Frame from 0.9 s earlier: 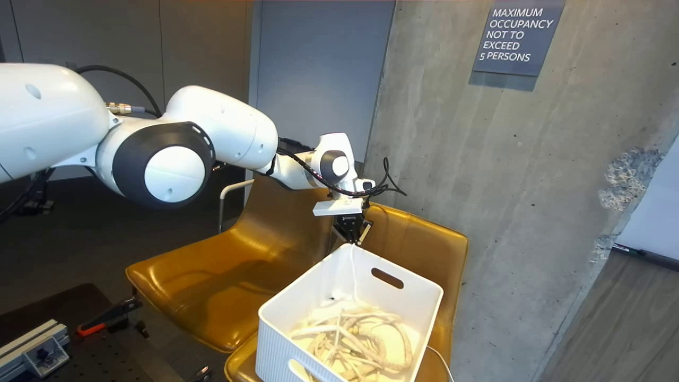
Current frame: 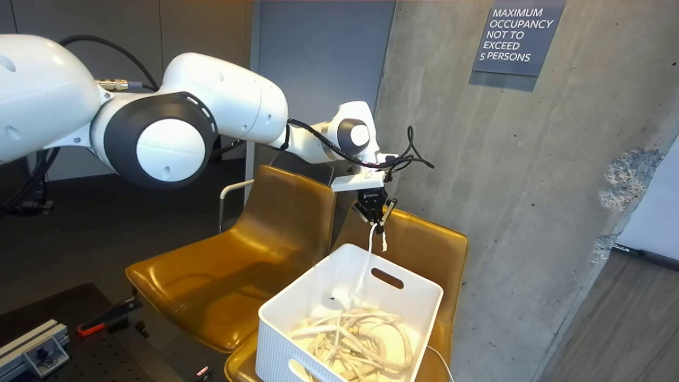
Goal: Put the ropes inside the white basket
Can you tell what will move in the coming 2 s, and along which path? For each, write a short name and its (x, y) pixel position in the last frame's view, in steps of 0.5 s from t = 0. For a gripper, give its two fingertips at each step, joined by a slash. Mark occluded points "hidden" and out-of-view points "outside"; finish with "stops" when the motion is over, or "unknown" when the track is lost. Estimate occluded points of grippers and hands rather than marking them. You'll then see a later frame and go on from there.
white rope: (361, 281) (354, 297) (348, 313) (342, 334) (342, 335)
gripper: (381, 233)/(380, 233) (401, 256)/(400, 256) (375, 278)/(374, 277) (364, 286)/(351, 278) (324, 266)/(303, 247)

